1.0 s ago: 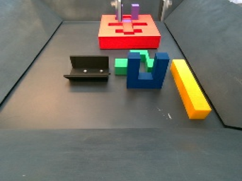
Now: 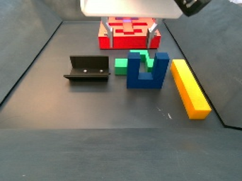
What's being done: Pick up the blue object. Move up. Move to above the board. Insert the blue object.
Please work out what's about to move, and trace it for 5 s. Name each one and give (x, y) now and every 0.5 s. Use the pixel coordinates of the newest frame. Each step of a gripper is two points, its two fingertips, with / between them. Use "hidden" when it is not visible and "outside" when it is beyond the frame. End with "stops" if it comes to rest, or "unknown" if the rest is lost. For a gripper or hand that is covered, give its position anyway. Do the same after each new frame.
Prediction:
blue U-shaped block: (147, 71) (147, 71) (147, 71) (144, 70) (143, 71) (146, 66) (148, 61) (151, 42) (160, 2) hidden hidden
gripper: (112, 46)/(145, 47) (112, 53)/(145, 54) (113, 62)/(144, 63) (122, 66)/(136, 66) (121, 66)/(135, 67) (122, 66)/(136, 67) (124, 63)/(139, 64) (125, 32)/(142, 33) outside outside outside

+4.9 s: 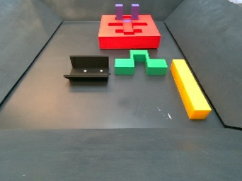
blue U-shaped block: hidden hidden hidden hidden (131, 10) (128, 15) (128, 18) (128, 18) stops
gripper: outside outside outside outside (114, 4)/(125, 4) (112, 10)/(122, 10) (111, 13)/(122, 13) stops

